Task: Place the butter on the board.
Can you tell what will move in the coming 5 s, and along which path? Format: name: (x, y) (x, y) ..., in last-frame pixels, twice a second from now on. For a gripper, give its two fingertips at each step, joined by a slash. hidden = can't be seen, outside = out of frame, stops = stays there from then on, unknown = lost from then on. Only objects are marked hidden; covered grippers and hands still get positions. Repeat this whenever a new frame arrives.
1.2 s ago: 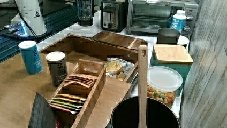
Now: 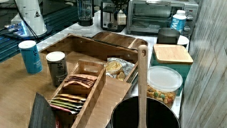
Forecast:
stick of butter: (122, 18) (117, 25) (112, 33) (110, 37) (111, 37) stops
black robot gripper: (116, 19)/(126, 18) (112, 26)/(121, 26) (107, 33)/(116, 33) (105, 36)/(115, 36) (104, 35)/(118, 35) (103, 34)/(120, 34) stops

